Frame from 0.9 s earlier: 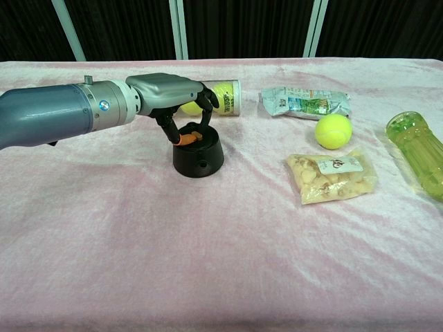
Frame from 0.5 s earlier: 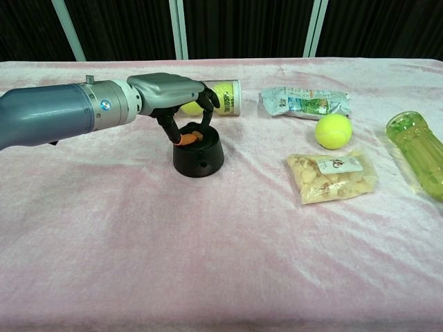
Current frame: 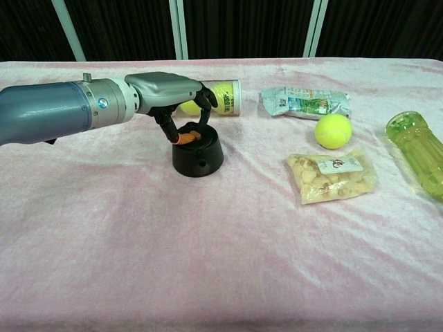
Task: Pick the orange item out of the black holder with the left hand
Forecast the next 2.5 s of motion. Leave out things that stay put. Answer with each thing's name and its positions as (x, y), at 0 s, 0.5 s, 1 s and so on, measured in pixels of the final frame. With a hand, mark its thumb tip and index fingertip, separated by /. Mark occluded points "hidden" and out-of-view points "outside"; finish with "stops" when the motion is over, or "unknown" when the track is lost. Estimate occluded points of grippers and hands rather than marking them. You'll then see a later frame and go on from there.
black teapot lid with brown knob: (196, 138) (196, 138) (194, 125) (169, 91) (111, 124) (124, 149)
robot hand with orange thumb tip: (193, 137)/(198, 131) (194, 137)/(198, 131) (193, 122)/(198, 117) (168, 88)/(172, 83) (108, 122)/(113, 116) (120, 148)/(126, 142)

